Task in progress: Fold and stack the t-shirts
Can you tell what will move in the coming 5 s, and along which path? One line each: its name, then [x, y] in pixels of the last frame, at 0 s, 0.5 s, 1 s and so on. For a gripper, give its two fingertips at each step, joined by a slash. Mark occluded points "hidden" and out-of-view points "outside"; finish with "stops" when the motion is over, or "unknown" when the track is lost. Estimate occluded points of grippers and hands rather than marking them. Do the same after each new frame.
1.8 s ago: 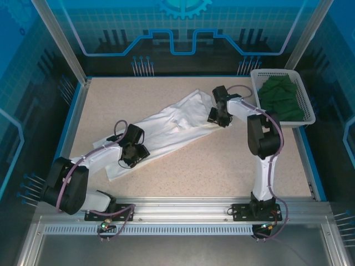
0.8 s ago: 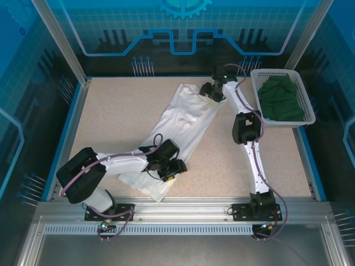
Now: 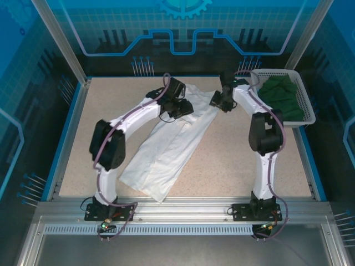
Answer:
white t-shirt with black print: [170, 140] [166, 139] [164, 139] [164, 138] [164, 137] [164, 137] [163, 135] [164, 135] [164, 135] [166, 135] [176, 136]
robot's left gripper: [185, 114]/[190, 112] [182, 109]/[187, 107] [162, 106]/[167, 101] [160, 95]/[168, 88] [168, 97]/[173, 92] [168, 94]/[172, 89] [154, 88]/[162, 77] [135, 139]/[144, 130] [124, 174]/[132, 167] [129, 179]/[134, 175] [143, 183]/[150, 178]
robot's right gripper: [213, 106]/[219, 109] [204, 107]/[209, 110] [186, 99]/[197, 103] [197, 93]/[206, 96] [204, 93]/[207, 95] [195, 85]/[197, 88] [193, 77]/[202, 84] [175, 159]/[187, 160] [164, 187]/[175, 187] [175, 186]/[175, 186] [203, 185]/[203, 185]

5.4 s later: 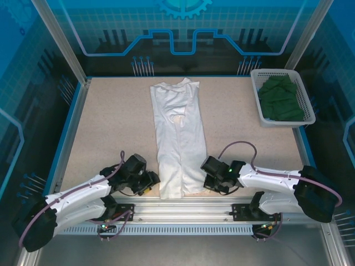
white t-shirt with black print: [179, 137] [179, 137] [179, 137] [179, 132] [178, 121] [177, 117] [177, 116] [177, 116] [178, 123] [179, 130] [180, 130]
robot's left gripper: [151, 189]/[158, 183] [156, 194]/[162, 190] [162, 191]/[162, 191] [160, 169]/[160, 169] [154, 138]/[154, 138] [157, 122]/[157, 122] [147, 119]/[152, 108] [172, 130]/[177, 127] [163, 156]/[168, 153] [166, 141]/[170, 139] [165, 130]/[167, 129]
robot's right gripper: [210, 186]/[210, 186] [209, 187]/[209, 187] [209, 187]/[209, 187] [206, 169]/[206, 169] [199, 131]/[199, 131] [197, 120]/[197, 120] [200, 113]/[208, 120] [192, 135]/[195, 137] [193, 152]/[195, 154] [193, 144]/[197, 146] [193, 129]/[195, 130]

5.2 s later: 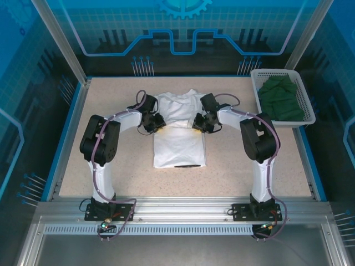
white t-shirt with black print: [180, 130] [180, 130] [180, 130] [180, 130] [180, 130] [180, 130] [182, 139] [183, 149] [186, 137] [185, 124] [183, 118]
robot's left gripper: [161, 128]/[164, 127] [154, 121]/[164, 114] [150, 166]/[157, 161] [155, 168]/[159, 165] [155, 167]/[162, 164] [158, 166]/[158, 166] [157, 177]/[158, 177] [159, 179]/[159, 179] [164, 141]/[164, 141] [160, 116]/[160, 116] [152, 118]/[154, 113]
robot's right gripper: [195, 129]/[196, 129] [200, 127]/[210, 132] [199, 161]/[209, 162] [203, 165]/[208, 166] [204, 164]/[204, 164] [203, 163]/[203, 163] [206, 180]/[206, 180] [213, 182]/[213, 182] [216, 142]/[216, 142] [204, 105]/[204, 105] [191, 90]/[201, 98]

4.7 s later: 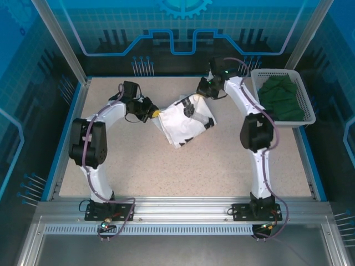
white t-shirt with black print: [184, 119] [183, 118] [183, 118] [180, 125] [178, 131] [178, 131] [179, 131] [177, 132] [176, 132] [178, 131] [179, 130]
robot's left gripper: [158, 113]/[159, 113] [146, 119]/[150, 109] [177, 120]/[183, 114] [172, 138]/[178, 134] [156, 135]/[162, 131] [166, 145]/[170, 143] [156, 150]/[161, 148] [150, 144]/[155, 141] [163, 111]/[164, 110] [155, 110]/[157, 109] [146, 109]/[159, 99]
robot's right gripper: [198, 95]/[198, 95] [199, 94]/[209, 102] [204, 107]/[212, 112] [203, 125]/[209, 128] [193, 155]/[200, 158] [190, 144]/[192, 145] [198, 147]/[202, 148] [203, 144]/[210, 147] [190, 114]/[193, 115] [194, 108]/[198, 110] [201, 109]/[213, 114]

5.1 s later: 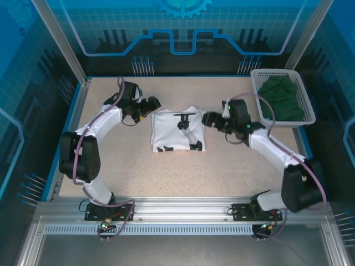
white t-shirt with black print: [179, 130] [175, 127] [171, 123] [145, 113] [126, 108] [126, 108] [124, 107] [122, 106] [117, 101] [113, 98] [113, 98]
robot's left gripper: [146, 116]/[159, 107] [156, 125]/[163, 123] [151, 118]/[152, 118] [118, 105]/[119, 104] [91, 101]/[105, 99] [129, 99]/[147, 96] [124, 122]/[141, 118] [115, 118]/[132, 114] [110, 111]/[126, 108] [109, 109]/[125, 105] [108, 93]/[127, 84]
robot's right gripper: [204, 119]/[216, 123] [211, 139]/[225, 140] [211, 138]/[225, 139] [211, 139]/[224, 140] [211, 141]/[224, 143] [210, 142]/[224, 144] [209, 143]/[222, 145] [208, 144]/[221, 146] [208, 145]/[221, 148] [207, 144]/[220, 147] [223, 133]/[240, 138]

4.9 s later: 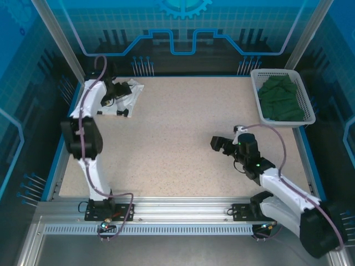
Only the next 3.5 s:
robot's left gripper: [110, 102]/[127, 94] [102, 122]/[120, 113] [106, 135]/[124, 129] [114, 127]/[133, 125] stops
robot's right gripper: [214, 138]/[230, 141] [232, 127]/[253, 128] [229, 131]/[248, 128] [227, 129]/[245, 124] [226, 128]/[244, 123] [225, 131]/[244, 125] [228, 123]/[247, 119] [229, 123]/[248, 120]

